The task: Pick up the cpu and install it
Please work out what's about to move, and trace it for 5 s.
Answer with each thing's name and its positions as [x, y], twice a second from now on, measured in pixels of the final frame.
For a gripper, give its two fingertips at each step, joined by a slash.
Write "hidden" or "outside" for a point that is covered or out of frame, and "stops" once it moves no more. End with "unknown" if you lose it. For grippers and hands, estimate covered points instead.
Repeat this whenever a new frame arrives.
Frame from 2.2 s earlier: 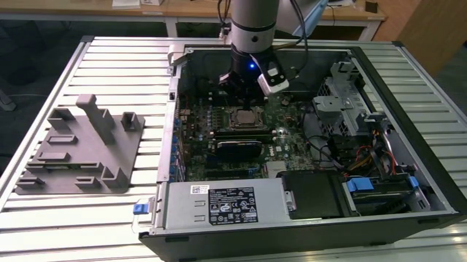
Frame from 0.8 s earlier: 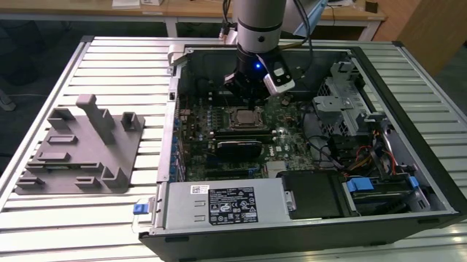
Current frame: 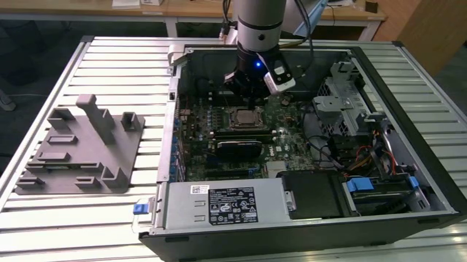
metal CPU socket lever: [240, 107] [226, 102] stops
gripper: [251, 107]/[250, 107] [251, 104]/[251, 104] [251, 103]/[251, 103] [249, 103]/[249, 103] [241, 103]/[241, 103] [233, 103]/[233, 103] [227, 103]/[227, 103] [222, 103]/[222, 103] [220, 101]/[220, 101] [218, 99]/[218, 99] [217, 95]/[217, 95]

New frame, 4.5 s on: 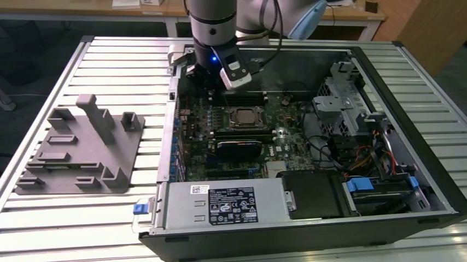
metal CPU socket lever: [226, 102] [226, 102] [226, 102] [226, 102] [226, 102] [230, 101] [234, 101] [239, 101] stops
gripper: [218, 99]/[218, 99] [217, 95]/[217, 95] [216, 93]/[216, 93] [216, 92]/[216, 92] [216, 91]/[216, 91] [221, 91]/[220, 91] [229, 91]/[229, 91] [236, 91]/[236, 91] stops

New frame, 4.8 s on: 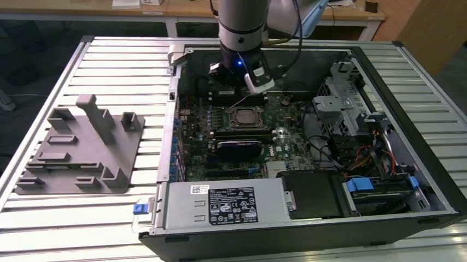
gripper: [238, 93]/[237, 93] [239, 95]/[239, 95] [241, 96]/[241, 96] [243, 96]/[242, 96] [244, 97]/[244, 97] [246, 97]/[246, 97] [248, 97]/[247, 97] stops

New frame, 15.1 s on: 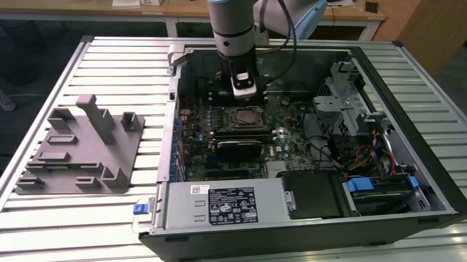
gripper: [244, 104]/[244, 104] [241, 107]/[241, 107] [241, 107]/[241, 107] [242, 107]/[241, 107] [242, 108]/[242, 108] [243, 108]/[243, 108] [243, 110]/[243, 110] [244, 112]/[243, 112] [244, 114]/[244, 114] [244, 113]/[244, 113] [245, 109]/[244, 109]

